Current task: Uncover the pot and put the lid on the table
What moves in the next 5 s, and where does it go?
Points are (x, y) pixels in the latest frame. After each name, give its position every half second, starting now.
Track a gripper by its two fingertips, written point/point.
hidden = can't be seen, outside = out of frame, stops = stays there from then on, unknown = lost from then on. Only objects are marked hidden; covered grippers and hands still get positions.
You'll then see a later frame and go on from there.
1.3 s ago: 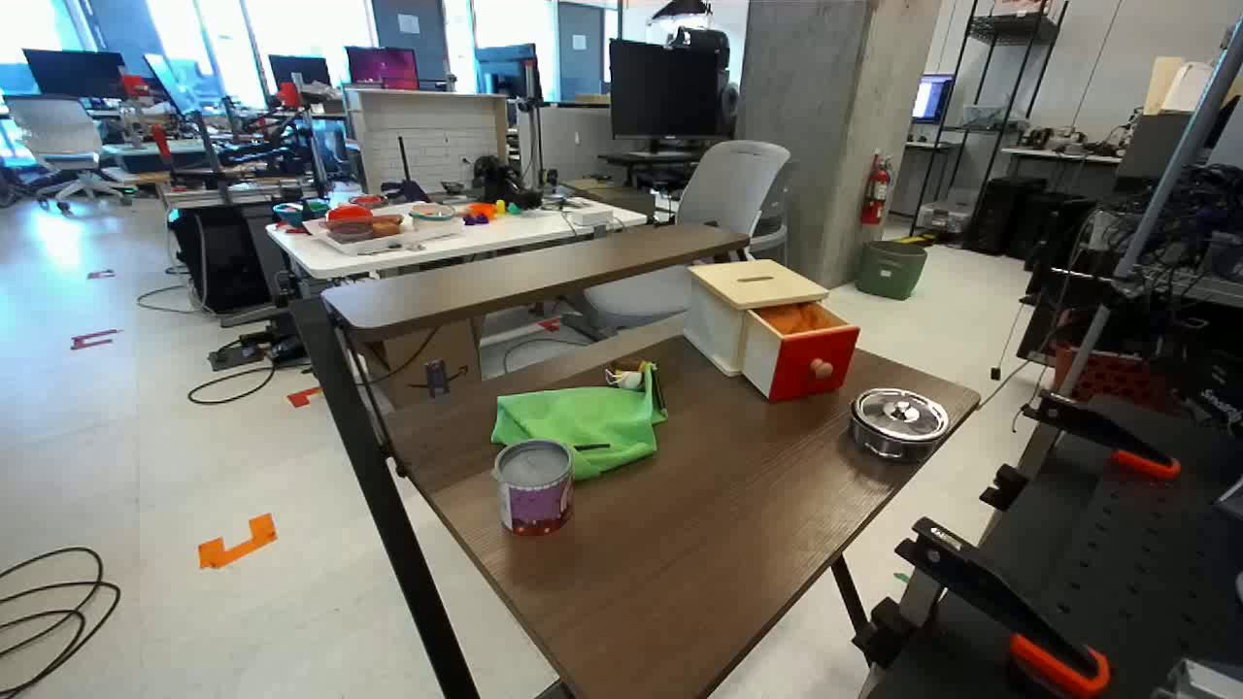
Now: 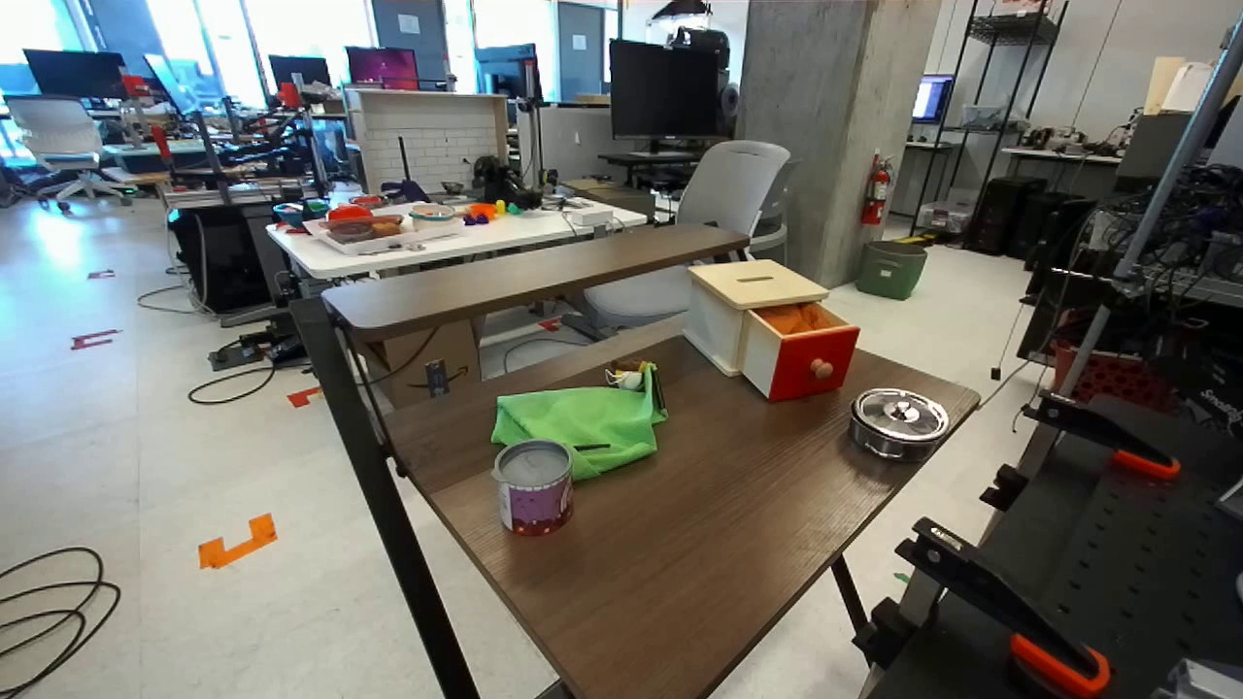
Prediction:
gripper: outside (1051, 113)/(972, 90) (1017, 220)/(944, 213) (1012, 294)/(947, 300) (1003, 328)/(944, 342) (997, 349)/(940, 367) (983, 365)/(928, 387) (969, 381)/(915, 406) (947, 401)/(913, 417) (930, 408)/(924, 411) (942, 396)/(907, 412)

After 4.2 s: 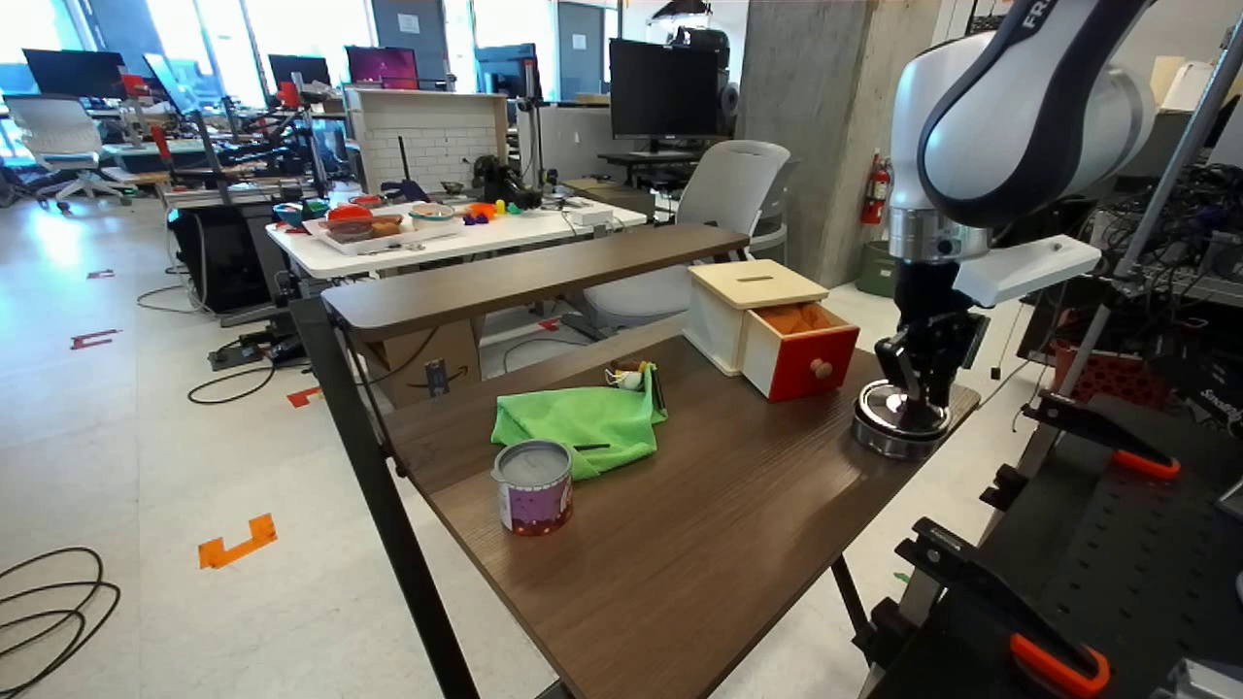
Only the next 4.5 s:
round steel pot lid: (903, 410) (904, 409) (905, 408) (905, 408) (899, 402) (886, 390) (865, 380) (812, 396) (775, 441) (752, 466)
gripper: (939, 404)/(917, 415) (935, 405)/(919, 413) (944, 387)/(898, 409) (930, 387)/(886, 408) (905, 392)/(890, 399) (900, 394)/(888, 399) (869, 365)/(857, 369) (818, 388)/(803, 391) (781, 437)/(765, 440) (768, 451)/(732, 456)

